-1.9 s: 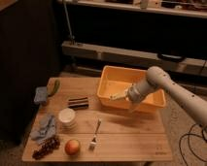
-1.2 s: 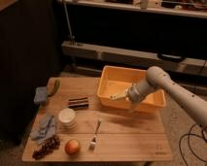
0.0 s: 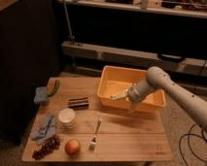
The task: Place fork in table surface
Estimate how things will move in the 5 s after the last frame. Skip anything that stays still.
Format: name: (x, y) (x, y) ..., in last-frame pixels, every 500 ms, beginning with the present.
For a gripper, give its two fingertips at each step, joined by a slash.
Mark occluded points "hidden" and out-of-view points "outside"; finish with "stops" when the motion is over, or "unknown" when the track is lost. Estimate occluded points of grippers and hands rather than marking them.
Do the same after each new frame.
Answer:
robot's right gripper: (127, 111)/(111, 102) (127, 111)/(111, 102) (128, 113)/(110, 105) (124, 119)/(105, 116) (117, 120)/(95, 121) (111, 123)/(87, 127) (107, 125)/(84, 130) (106, 126)/(84, 131) (106, 128)/(84, 131) (102, 130)/(87, 132) (97, 132)/(93, 132)

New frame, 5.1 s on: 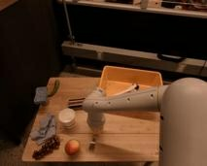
robot's right gripper: (96, 132)/(94, 132) (96, 131)/(95, 132) (96, 130)/(95, 130) (103, 132)/(89, 133) (105, 133)/(86, 134) (104, 133)/(86, 134) (104, 134)/(85, 135) (103, 135)/(84, 137) (100, 135)/(88, 137) (95, 136)/(93, 136) (94, 136)/(93, 137)

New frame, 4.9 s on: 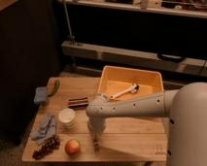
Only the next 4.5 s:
metal fork: (95, 137) (95, 130) (95, 116) (98, 105) (99, 101) (101, 104) (104, 113) (107, 122) (107, 124) (108, 127)
robot's right gripper: (94, 137)/(93, 137) (94, 133)/(93, 134) (94, 119)/(93, 119) (97, 102)/(96, 102) (99, 100)/(97, 100) (103, 102)/(101, 101) (108, 112)/(107, 112) (109, 121)/(108, 121) (111, 123)/(106, 123) (116, 125)/(100, 125)

